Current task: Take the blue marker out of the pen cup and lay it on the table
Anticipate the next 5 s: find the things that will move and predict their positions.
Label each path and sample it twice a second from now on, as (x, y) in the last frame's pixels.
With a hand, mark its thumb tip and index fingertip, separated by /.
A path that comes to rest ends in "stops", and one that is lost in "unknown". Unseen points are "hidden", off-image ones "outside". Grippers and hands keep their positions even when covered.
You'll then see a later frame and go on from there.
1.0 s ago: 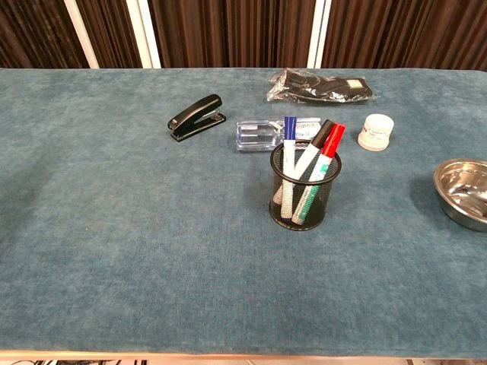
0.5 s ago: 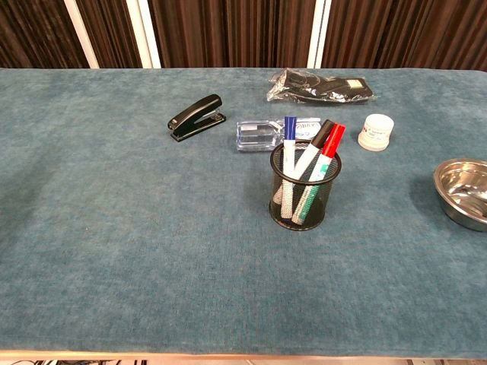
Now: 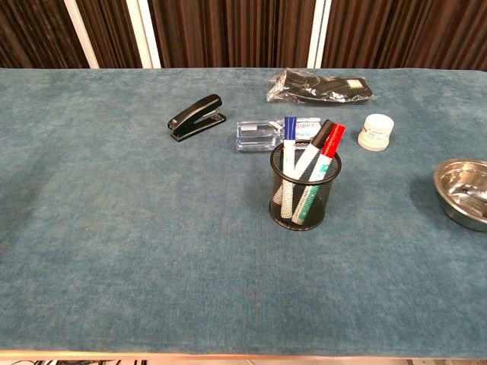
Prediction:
blue-capped white marker: (288, 169) (288, 169) (288, 169) (288, 169) (288, 169) (288, 169) (288, 169) (288, 169) (289, 169) (289, 167) (298, 132)
robot hand with orange thumb: outside outside (405, 97)/(362, 33) (357, 107)/(321, 65) (312, 129)/(288, 104) (293, 140)/(279, 123) (287, 148)/(278, 132) (292, 145)/(283, 133) (291, 142)/(283, 133) (291, 140)/(285, 130) (304, 105)/(300, 93)

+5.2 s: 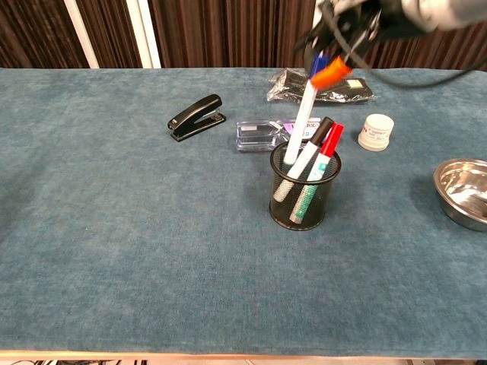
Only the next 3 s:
blue-capped white marker: (305, 109) (354, 50) (396, 109) (394, 159) (350, 173) (349, 166) (348, 166)
robot hand with orange thumb: (313, 83)/(308, 69) (363, 19)/(359, 2) (403, 85)/(400, 73) (410, 125)/(399, 102) (404, 96)/(377, 36) outside outside

